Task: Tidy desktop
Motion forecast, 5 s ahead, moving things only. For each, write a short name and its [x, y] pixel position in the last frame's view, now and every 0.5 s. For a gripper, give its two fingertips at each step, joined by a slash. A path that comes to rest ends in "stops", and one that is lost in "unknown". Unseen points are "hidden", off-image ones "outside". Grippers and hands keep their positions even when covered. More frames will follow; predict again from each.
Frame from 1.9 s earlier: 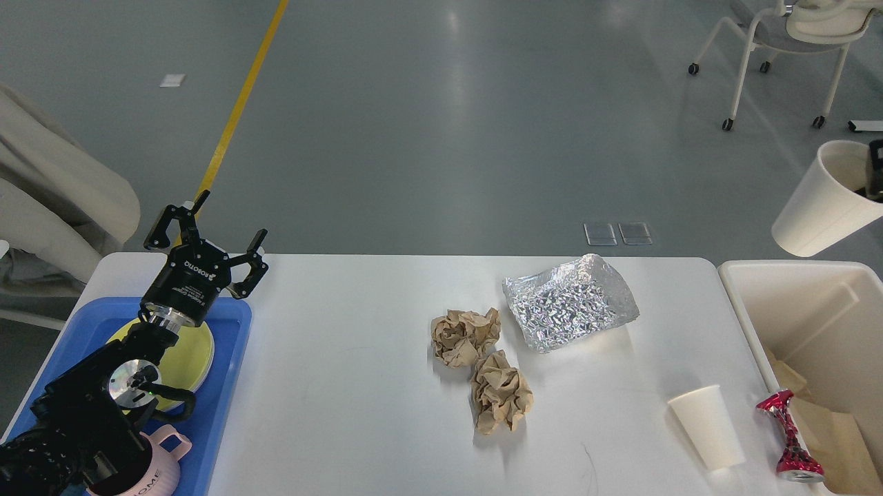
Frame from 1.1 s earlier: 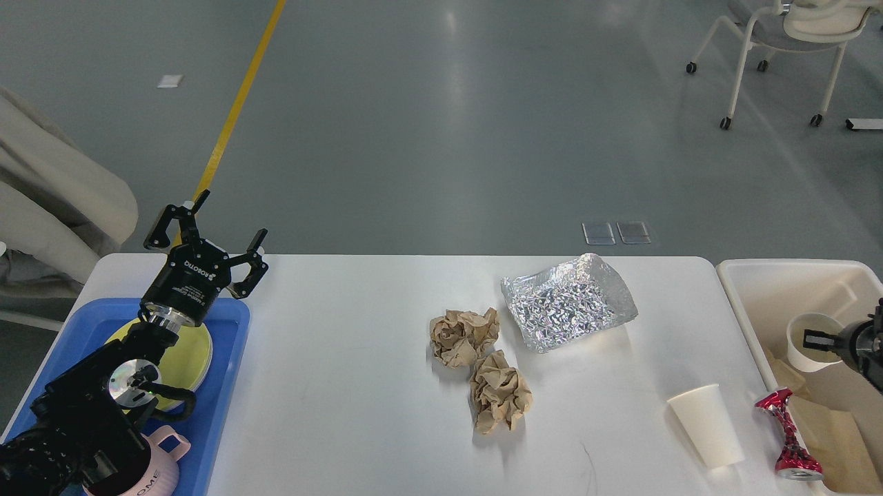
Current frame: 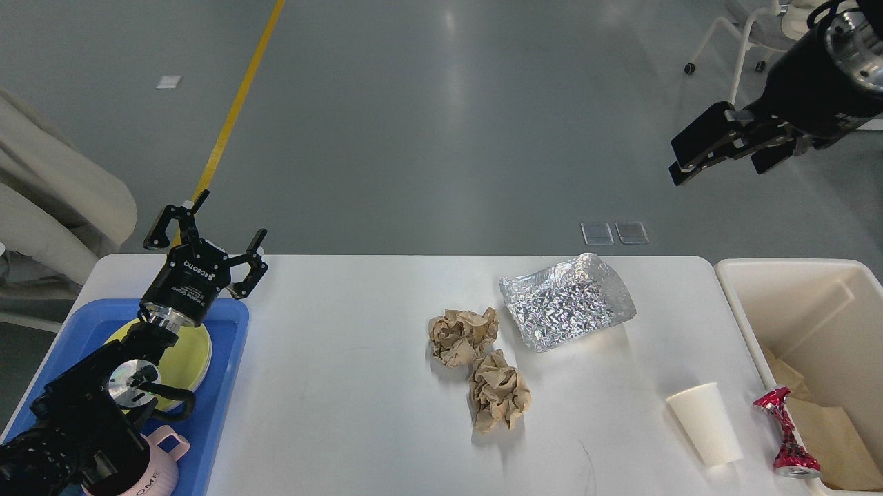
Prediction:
crinkled foil tray: [568, 303] [568, 303] [568, 303] [566, 308] [576, 297] [672, 176] [763, 185] [848, 338] [802, 399] [778, 389] [778, 389]
robot's right gripper: [675, 189]/[751, 182] [591, 281]/[642, 300] [580, 314]/[621, 344] [593, 329]/[593, 329] [594, 326]/[594, 326] [734, 146]/[734, 146] [841, 161]/[841, 161] outside [821, 336]/outside [723, 244]/[800, 244] [698, 263]/[770, 261]

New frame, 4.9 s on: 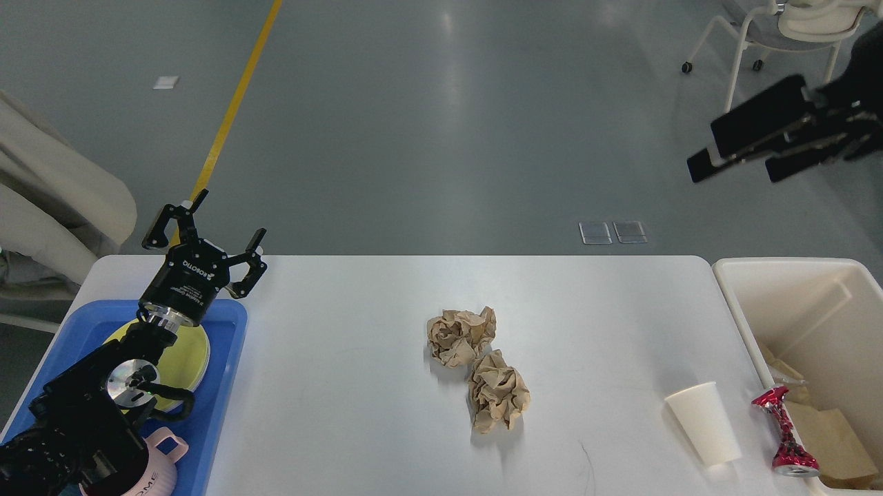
white paper cup: [706, 426] [706, 426] [707, 425] [710, 412] [700, 395] [761, 183] [875, 164] hidden hidden [815, 401] [815, 401]
robot's right gripper: [696, 201]/[769, 199] [734, 437]/[794, 428] [709, 418]/[766, 409] [703, 424]/[725, 421] [703, 406]/[703, 406] [762, 202]/[762, 202] outside [843, 345]/outside [856, 335]/outside [866, 209]/outside [695, 206]/[767, 196]

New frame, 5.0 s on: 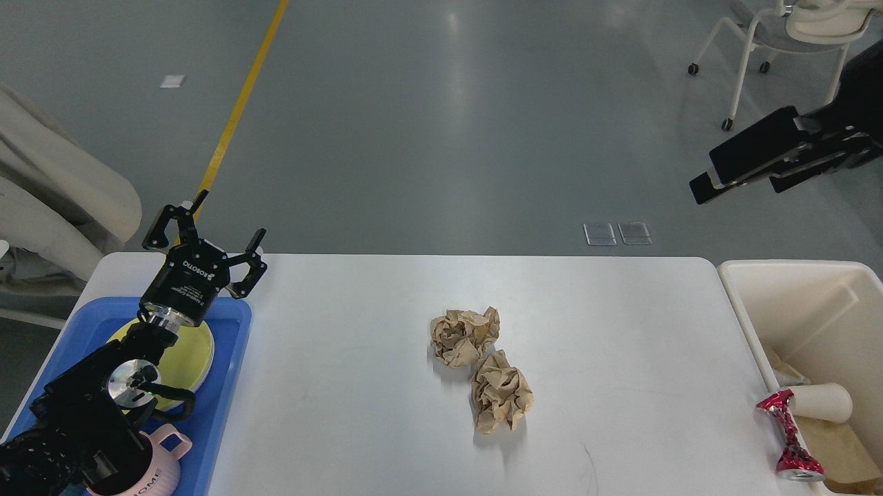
crushed red can: [789, 435] [789, 435] [789, 435] [790, 435] [797, 425] [831, 247] [854, 125] hidden [807, 402] hidden hidden
robot's right gripper: [694, 204]/[767, 194] [828, 433]/outside [773, 423]/[836, 421] [803, 431]/[803, 431] [788, 429]/[788, 429] [820, 237]/[820, 237] [853, 131]/[853, 131] outside [850, 374]/outside [768, 325]/[837, 329] [627, 207]/[701, 194]

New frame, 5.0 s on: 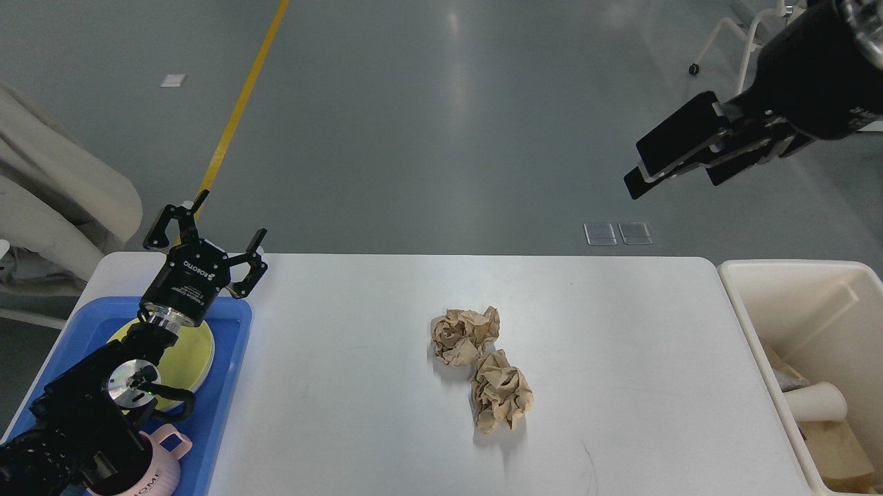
crumpled brown paper: [499, 393] [499, 393] [499, 393] [499, 393] [497, 387] [604, 239] [785, 180] [851, 259] [835, 359] [784, 390] [781, 393]
robot's right gripper: [626, 212]/[699, 201] [517, 341]/[569, 341] [502, 370]/[551, 372] [476, 379]/[524, 388] [501, 390]/[501, 390] [619, 238]/[619, 238] [791, 141]/[791, 141] outside [822, 354]/outside [798, 257]/[869, 253] [593, 114]/[668, 92]

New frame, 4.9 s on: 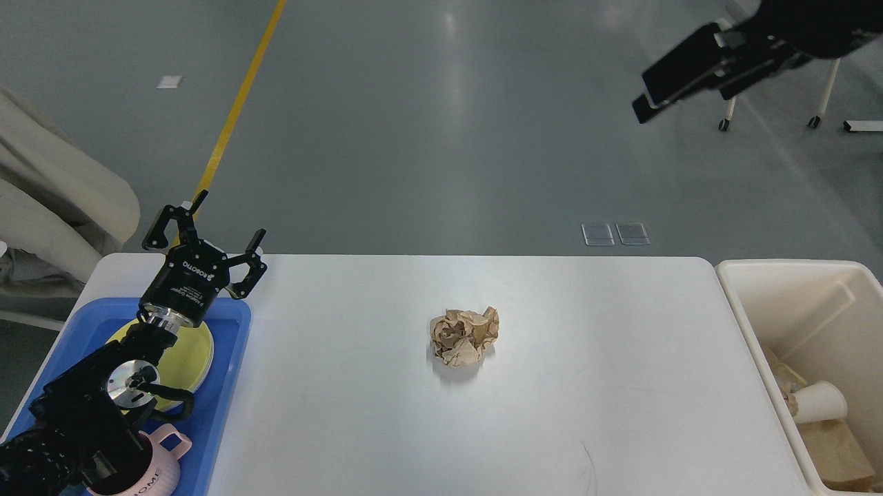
crumpled brown paper: [464, 336] [464, 336] [464, 336] [464, 336] [464, 336] [464, 336] [465, 339] [480, 348] [620, 295] [797, 241] [869, 325]
robot's right gripper: [640, 114]/[717, 89] [499, 276]/[555, 277] [450, 283]/[497, 305] [425, 303]/[463, 339] [430, 320]/[465, 359] [447, 326]/[480, 363] [465, 355]/[465, 355] [470, 376]/[470, 376] [649, 298]/[649, 298] [833, 225]/[833, 225] outside

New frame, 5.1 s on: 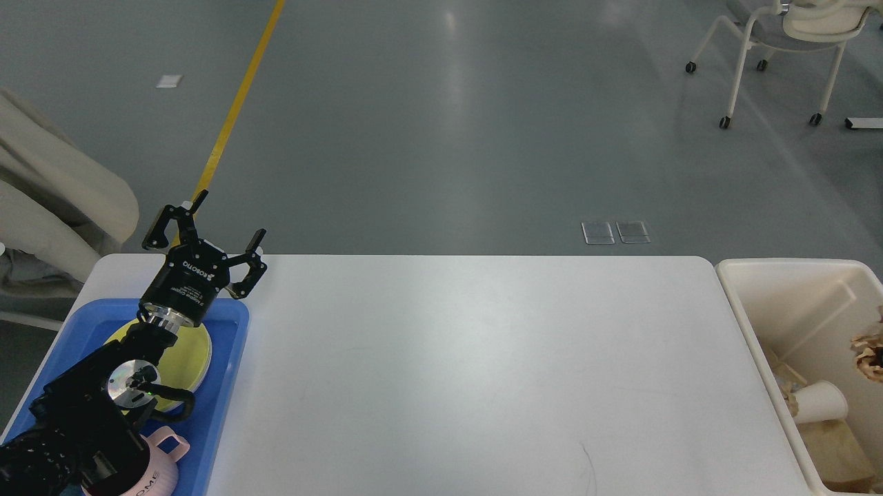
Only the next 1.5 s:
crumpled brown paper: [878, 349] [832, 379] hidden hidden
robot's right gripper: outside [834, 383]/outside [813, 153]/[847, 196] [659, 113]/[610, 153]

